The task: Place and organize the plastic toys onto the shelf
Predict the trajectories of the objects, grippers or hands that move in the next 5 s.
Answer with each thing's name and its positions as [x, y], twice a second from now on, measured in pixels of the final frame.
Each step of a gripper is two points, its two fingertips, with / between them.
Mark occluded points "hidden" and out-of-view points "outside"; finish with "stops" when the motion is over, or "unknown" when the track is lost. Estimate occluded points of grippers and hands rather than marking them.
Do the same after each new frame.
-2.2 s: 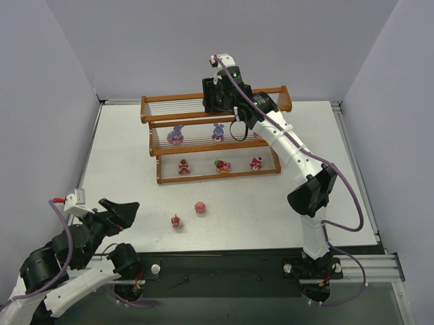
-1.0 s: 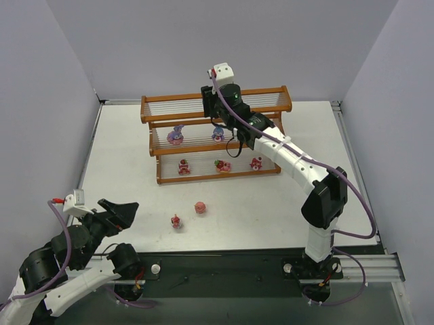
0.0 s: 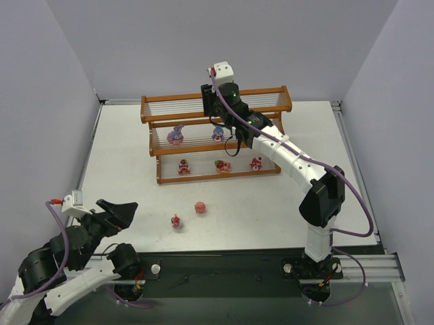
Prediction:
robot's right gripper: [205, 99]/[215, 96] [202, 104]/[220, 99] [201, 106]/[223, 101] [202, 122]/[227, 114] [196, 204]/[218, 191] [187, 220]/[210, 210] [190, 211]/[210, 207] [196, 209]/[205, 207] [200, 204]/[209, 202] [225, 153]/[235, 153] [248, 106]/[258, 107]

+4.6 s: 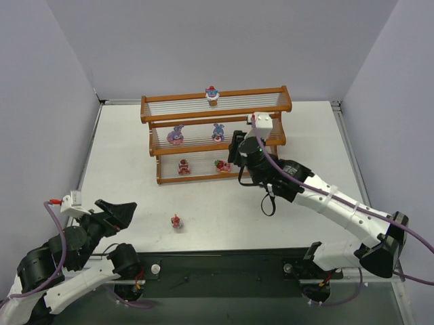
robot's left gripper: [118, 210]/[135, 203] [118, 210]/[135, 203] [118, 210]/[134, 202] [118, 210]/[134, 203] [118, 210]/[134, 203] [118, 211]/[134, 203] [117, 210]/[134, 203] [117, 211]/[134, 203] [123, 209]/[142, 203] [152, 213]/[174, 212] [162, 221]/[182, 221]
robot's right gripper: [231, 146]/[240, 146] [249, 103]/[258, 103] [249, 97]/[258, 97] [252, 96]/[260, 95] [252, 95]/[260, 95] [252, 95]/[260, 95] [251, 96]/[262, 97] [247, 96]/[266, 97] [252, 104]/[274, 105] [255, 161]/[275, 161] [237, 188]/[248, 184]

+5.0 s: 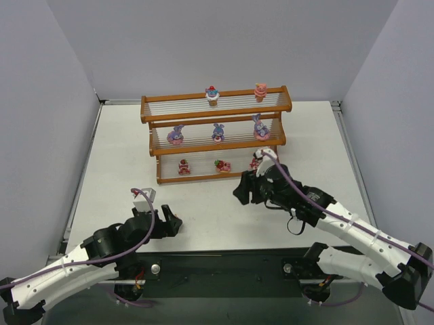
robot's left gripper: [162, 221]/[182, 221] [156, 214]/[176, 212] [150, 214]/[170, 210] [149, 214]/[169, 209] [152, 214]/[172, 211] [163, 218]/[184, 217] [167, 217]/[187, 218] [166, 218]/[186, 219] [167, 217]/[186, 216] stops
robot's right gripper: [234, 192]/[244, 188] [193, 239]/[193, 239] [175, 238]/[175, 238] [175, 232]/[175, 232] [179, 226]/[179, 226] [191, 229]/[199, 226] [199, 226]/[208, 224] [203, 224]/[210, 222] [205, 223]/[211, 222] [207, 223]/[211, 222] [209, 223]/[213, 223]

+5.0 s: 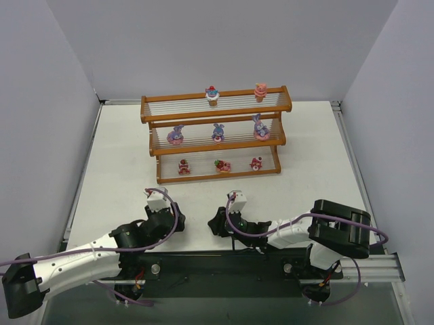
robot's left gripper: [170, 217]/[185, 216] [171, 217]/[183, 216] [172, 195]/[186, 193] [167, 143]/[181, 140] [162, 109]/[177, 105] [160, 99]/[175, 96] [160, 100]/[174, 98] [160, 100]/[174, 98] [160, 100]/[174, 97] stops
robot's right gripper: [209, 223]/[213, 223] [211, 223]/[214, 223] [216, 223]/[219, 223] [218, 223]/[221, 223] [216, 224]/[219, 224] [214, 228]/[216, 228] stops

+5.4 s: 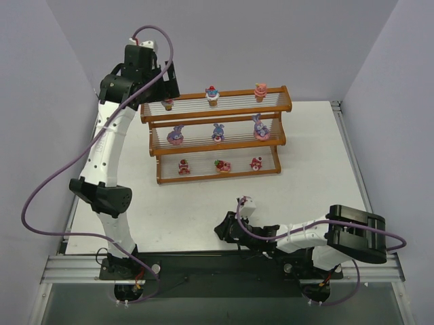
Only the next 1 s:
robot's left gripper: [152, 96]/[177, 92] [126, 115]/[154, 110] [122, 180]/[147, 176]
robot's right gripper: [216, 230]/[219, 230] [229, 218]/[245, 219] [252, 193]/[272, 193]

